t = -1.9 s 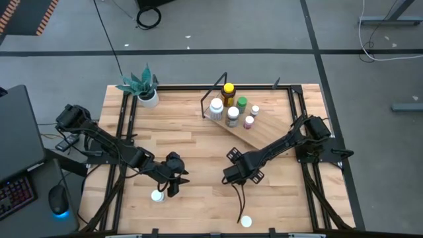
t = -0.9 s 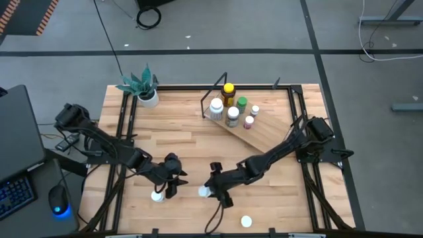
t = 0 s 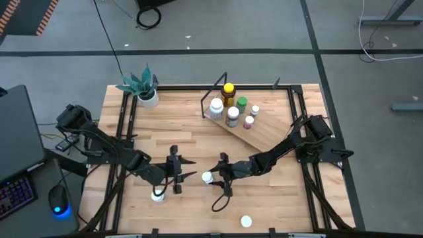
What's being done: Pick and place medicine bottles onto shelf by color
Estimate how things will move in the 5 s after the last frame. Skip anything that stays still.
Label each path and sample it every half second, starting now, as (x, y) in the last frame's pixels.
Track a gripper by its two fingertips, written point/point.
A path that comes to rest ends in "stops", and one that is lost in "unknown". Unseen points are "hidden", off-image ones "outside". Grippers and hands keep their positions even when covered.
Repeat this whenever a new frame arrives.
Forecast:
small white medicine bottle: (208, 177) (212, 172) (215, 172) (216, 172) hidden hidden hidden hidden hidden hidden hidden
robot's left gripper: (196, 163)/(197, 171) (199, 158)/(201, 166) (199, 158)/(201, 166) (200, 157)/(201, 165) (200, 153)/(202, 161) (188, 164)/(189, 173) (185, 169)/(186, 178) stops
robot's right gripper: (209, 183)/(208, 172) (213, 176)/(213, 166) (217, 177)/(218, 164) (218, 178)/(219, 164) (219, 173)/(222, 158) (214, 178)/(218, 163) (214, 175)/(220, 162) (214, 175)/(220, 162) stops

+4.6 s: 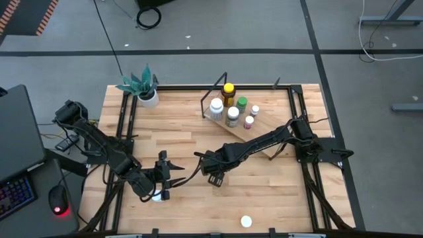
robot's right gripper: (217, 171)/(220, 163) (216, 173)/(221, 161) (214, 170)/(222, 157) (218, 167)/(221, 160) (234, 153)/(238, 146) (252, 138)/(256, 131) (263, 128)/(268, 122) (263, 124)/(268, 118) (266, 120)/(270, 115) (264, 120)/(270, 114) (266, 122)/(275, 113)

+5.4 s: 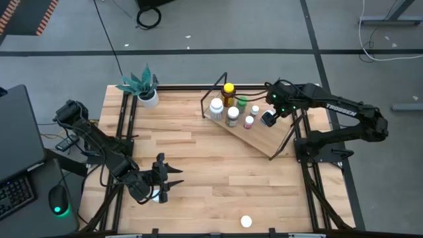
robot's left gripper: (183, 172)/(184, 180) (184, 168)/(186, 176) (189, 168)/(190, 176) (165, 182)/(167, 195) (155, 188)/(159, 204) (153, 184)/(159, 200) (155, 188)/(162, 203) (155, 189)/(163, 203) (153, 191)/(161, 205) (151, 187)/(160, 202) (151, 188)/(158, 201)
robot's right gripper: (264, 121)/(276, 112) (248, 135)/(255, 123) (229, 161)/(233, 144) (215, 166)/(217, 149) (214, 165)/(216, 148) stops

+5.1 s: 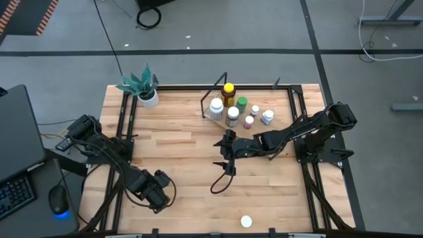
large white medicine bottle: hidden hidden hidden hidden (188, 171) (200, 172) hidden hidden hidden (201, 169) (200, 175)
robot's left gripper: (151, 188)/(159, 201) (157, 186)/(164, 197) (156, 189)/(162, 198) (163, 187)/(168, 195) (184, 169)/(186, 178) (201, 164)/(199, 173) (219, 163)/(215, 172) (217, 163)/(213, 172) (210, 160)/(207, 171) (201, 159)/(198, 169) (191, 159)/(190, 169)
robot's right gripper: (213, 163)/(214, 146) (214, 163)/(214, 147) (214, 164)/(215, 147) (219, 163)/(219, 147) (237, 159)/(240, 144) (251, 158)/(256, 144) (261, 168)/(266, 154) (262, 170)/(268, 156) (259, 168)/(264, 154) (256, 168)/(260, 154) (245, 170)/(248, 154)

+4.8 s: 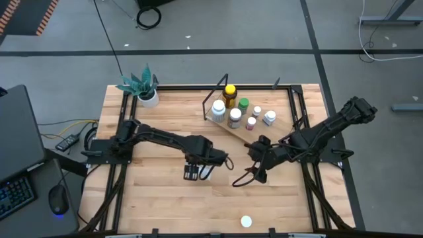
large white medicine bottle: (201, 171) (198, 182) (196, 186) (195, 188) (195, 189) (197, 190) (196, 188) (199, 180) (205, 173) (211, 169) (210, 169)
robot's left gripper: (192, 157)/(190, 168) (186, 166)/(186, 177) (187, 177)/(185, 189) (190, 176)/(187, 191) (190, 179)/(186, 194) (192, 178)/(189, 191) (192, 180)/(189, 189) (189, 172)/(186, 181) (195, 164)/(194, 174) (203, 161)/(202, 171) (196, 161)/(195, 171)
robot's right gripper: (246, 170)/(248, 155) (240, 175)/(242, 159) (227, 185)/(227, 170) (227, 186)/(227, 170) (228, 185)/(228, 170) (228, 185)/(228, 170) (228, 186)/(228, 170) (214, 185)/(213, 168) (208, 180)/(208, 164) stops

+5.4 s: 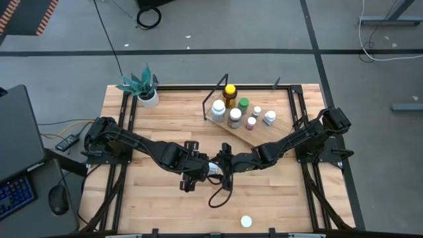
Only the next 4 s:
large white medicine bottle: (210, 168) (210, 168) (211, 166) (217, 163) (229, 160) (229, 157) (229, 153) stops
robot's left gripper: (198, 161)/(197, 172) (197, 161)/(197, 172) (191, 152)/(192, 165) (197, 156)/(199, 170) (211, 152)/(214, 166) (218, 145)/(219, 159) (221, 143)/(221, 157) (223, 144)/(224, 157) (225, 143)/(226, 154)
robot's right gripper: (208, 176)/(209, 162) (208, 174)/(209, 164) (208, 173)/(208, 162) (217, 170)/(218, 158) (231, 167)/(232, 155) (231, 164)/(233, 152) (229, 162)/(230, 150) stops

